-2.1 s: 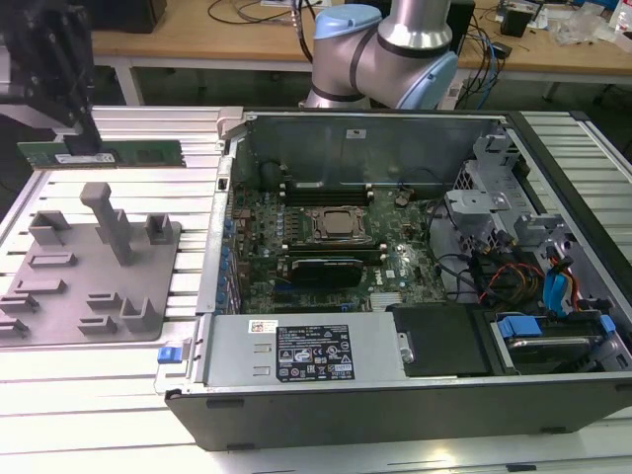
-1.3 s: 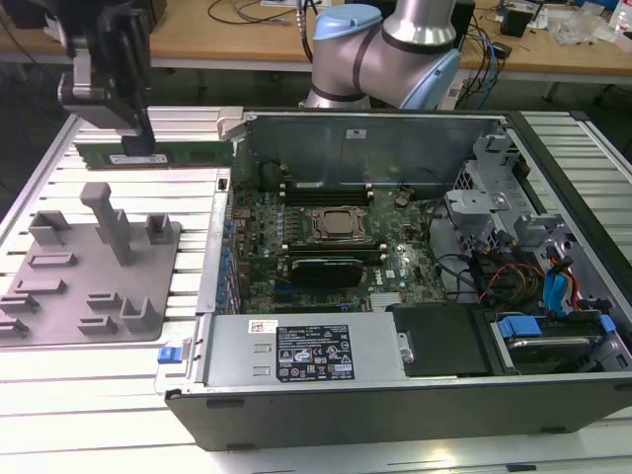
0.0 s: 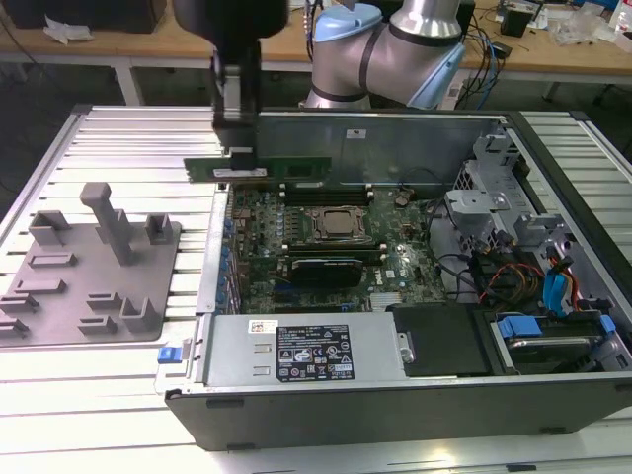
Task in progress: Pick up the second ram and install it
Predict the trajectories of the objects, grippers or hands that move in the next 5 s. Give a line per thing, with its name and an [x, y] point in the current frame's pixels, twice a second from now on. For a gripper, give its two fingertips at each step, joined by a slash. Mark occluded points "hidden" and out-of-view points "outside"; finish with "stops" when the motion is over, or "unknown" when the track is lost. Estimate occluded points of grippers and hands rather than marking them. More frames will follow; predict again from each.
green RAM stick: [258, 169] [290, 174] [310, 175] [324, 173] [328, 169] [332, 170] [334, 173] [333, 176] [332, 180] [331, 186] [330, 192]
gripper: [247, 181]/[247, 181] [278, 185]/[278, 185] [298, 187]/[298, 187] [309, 184]/[309, 184] [316, 179]/[316, 179] [320, 181]/[320, 181] [322, 182]/[322, 182] [321, 185]/[321, 185] [320, 187]/[320, 187] [320, 194]/[320, 194] [319, 203]/[319, 203]

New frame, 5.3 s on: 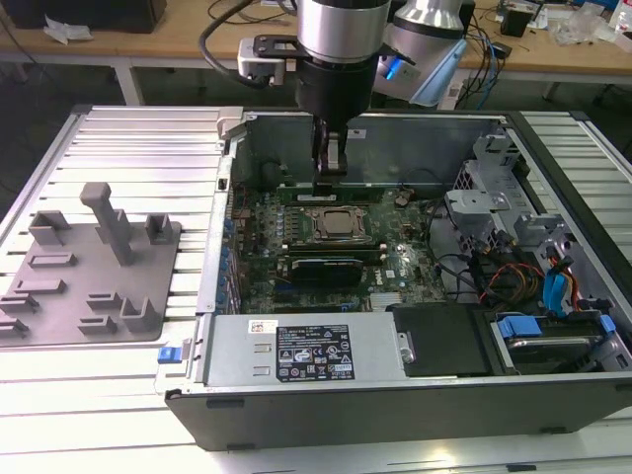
green RAM stick: [330, 196] [332, 198] [332, 198] [332, 198] [332, 198] [332, 204] [332, 208] [332, 211] [331, 220] [330, 227] [330, 231]
gripper: [319, 205]/[319, 205] [321, 206]/[321, 206] [321, 206]/[321, 206] [321, 207]/[321, 207] [321, 207]/[321, 207] [320, 213]/[320, 213] [320, 216]/[320, 216] [320, 218]/[320, 218] [320, 225]/[320, 225] [319, 235]/[319, 235] [319, 238]/[319, 238]

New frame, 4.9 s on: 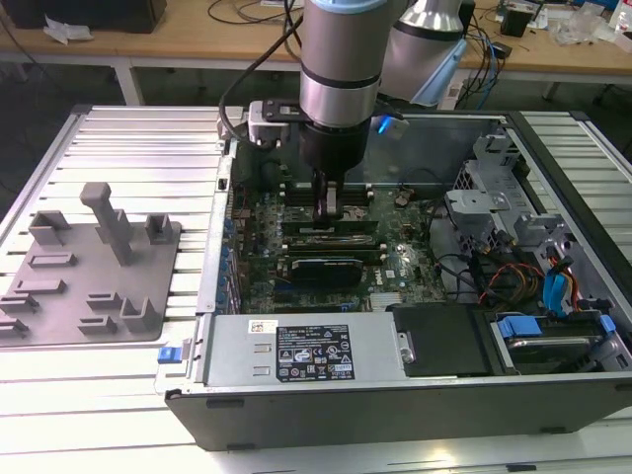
green RAM stick: [330, 228] [332, 233] [334, 235] [335, 237] stops
gripper: [319, 237]/[319, 237] [319, 241]/[319, 241] [325, 242]/[325, 242] [325, 246]/[325, 246] stops

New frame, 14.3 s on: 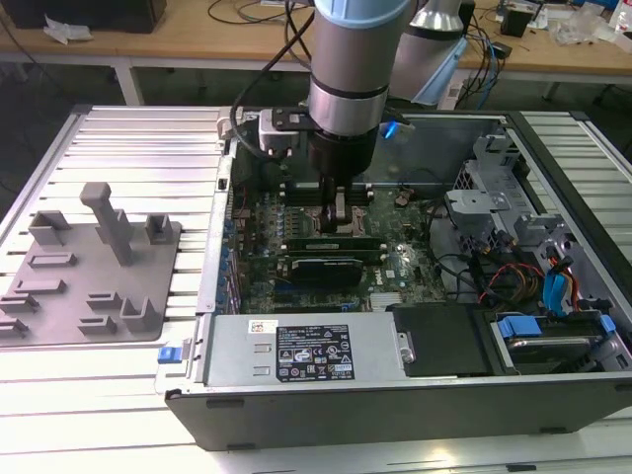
gripper: [326, 237]/[326, 241] [333, 236]/[333, 240] [334, 238]/[334, 238] [334, 238]/[334, 238] [334, 238]/[334, 238] [336, 238]/[336, 238] [346, 238]/[346, 238] [357, 237]/[357, 237] [370, 237]/[370, 237] [376, 237]/[376, 237] [375, 240]/[375, 240]

